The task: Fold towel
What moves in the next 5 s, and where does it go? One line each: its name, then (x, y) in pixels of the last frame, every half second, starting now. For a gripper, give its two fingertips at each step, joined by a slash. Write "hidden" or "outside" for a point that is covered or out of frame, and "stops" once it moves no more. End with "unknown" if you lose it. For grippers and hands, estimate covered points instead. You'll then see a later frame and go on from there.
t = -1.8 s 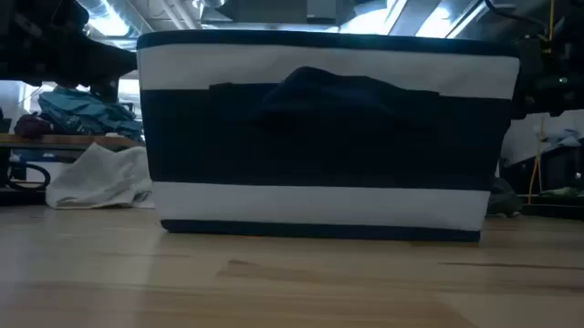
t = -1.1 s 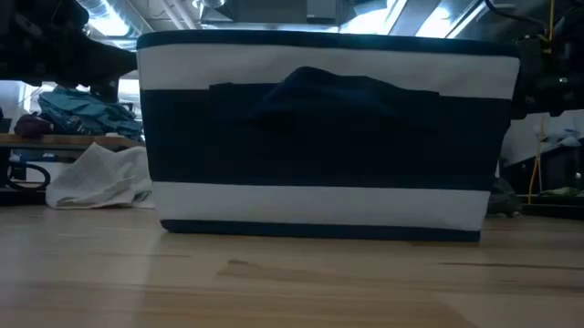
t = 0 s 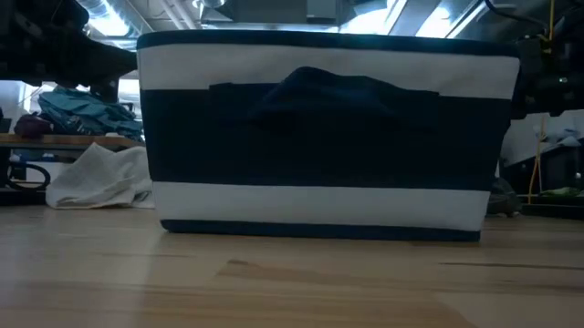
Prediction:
white towel: (141, 179) (141, 179) (141, 179) (141, 179) (141, 179) (141, 179) (141, 179) (141, 179) (142, 179) (145, 179) (158, 170)
robot's left gripper: (139, 65)/(138, 65) (139, 61)/(139, 61) (142, 23)/(142, 22) (149, 33)/(148, 32) (144, 37)/(147, 26) (122, 71)/(125, 60) (127, 114)/(130, 111) (130, 153)/(138, 155) (118, 176)/(128, 181) (131, 184)/(139, 187) (145, 177)/(145, 177)
robot's right gripper: (442, 101)/(441, 116) (442, 101)/(441, 116) (442, 99)/(441, 118) (445, 87)/(442, 116) (445, 88)/(442, 117) (442, 93)/(441, 121) stops

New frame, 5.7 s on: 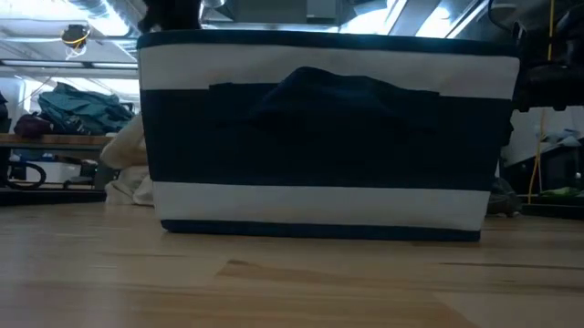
white towel: (177, 156) (196, 140) (197, 132) stops
robot's left gripper: (206, 48)/(206, 48) outside outside outside outside outside outside outside outside outside outside
robot's right gripper: (443, 81)/(440, 110) (450, 41)/(447, 67) (425, 28)/(428, 50) (323, 20)/(329, 42) (248, 23)/(262, 44) (213, 35)/(234, 54) (188, 57)/(211, 76) (190, 48)/(213, 67) (207, 68)/(231, 81) (191, 56)/(214, 75) (203, 59)/(225, 75)

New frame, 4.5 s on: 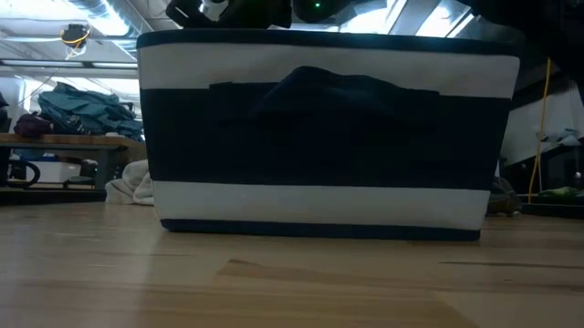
white towel: (198, 129) (198, 129) (198, 129) (198, 129) (198, 129) (198, 129) (198, 129) (191, 129) (184, 128) stops
robot's right gripper: (191, 56)/(214, 75) (203, 59)/(225, 75) (221, 77)/(244, 89) (231, 85)/(250, 97) (189, 68)/(212, 84) (184, 84)/(208, 99) (203, 92)/(223, 105) (219, 90)/(220, 91) (215, 52)/(216, 53) (190, 36)/(195, 45) (180, 21)/(186, 37)

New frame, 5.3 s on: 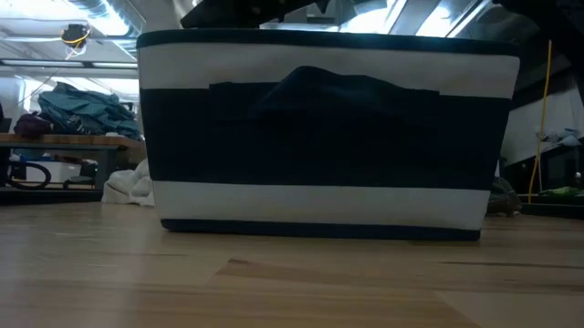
white towel: (184, 127) (183, 126) (181, 126) (184, 126) (189, 128) (195, 129) (200, 130) stops
robot's left gripper: outside outside outside outside outside outside (158, 38)/(164, 35) (147, 99)/(154, 99) (147, 140)/(156, 140) (154, 163)/(163, 162) (161, 177)/(168, 176)
robot's right gripper: (180, 22)/(186, 36) outside outside/(178, 9) outside outside outside outside stops

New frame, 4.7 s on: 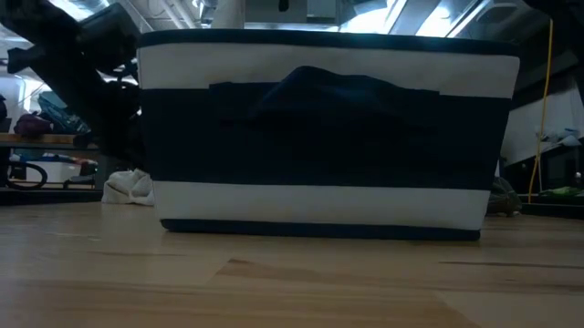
white towel: (203, 130) (199, 128) (195, 126) (192, 124) (192, 105) (196, 97) (201, 96) (200, 97) (201, 97) (206, 98) (203, 109)
robot's left gripper: (152, 168)/(161, 168) (165, 176)/(168, 175) (165, 149)/(165, 149) (144, 51)/(144, 51) outside outside outside outside outside outside outside

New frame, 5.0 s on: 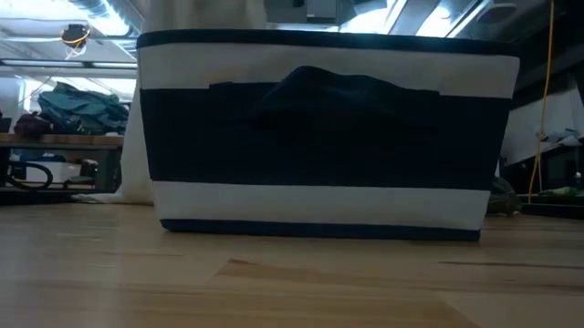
white towel: (203, 109) (194, 119) (192, 125) (193, 125) (194, 126) (194, 126) (196, 127) (201, 128) (199, 131) (190, 132) (181, 130)
navy and white striped fabric basket: (327, 134) (327, 134) (327, 134) (335, 134) (335, 134) (335, 134) (372, 131) (459, 128) (493, 128) stops
robot's right gripper: outside (201, 1)/(201, 1) (191, 70)/(191, 70) (263, 124)/(263, 124) (262, 123)/(262, 123) (190, 46)/(190, 47) (185, 122)/(185, 122) (297, 163)/(297, 163) (251, 159)/(251, 159) (239, 155)/(239, 155) (185, 112)/(185, 112)

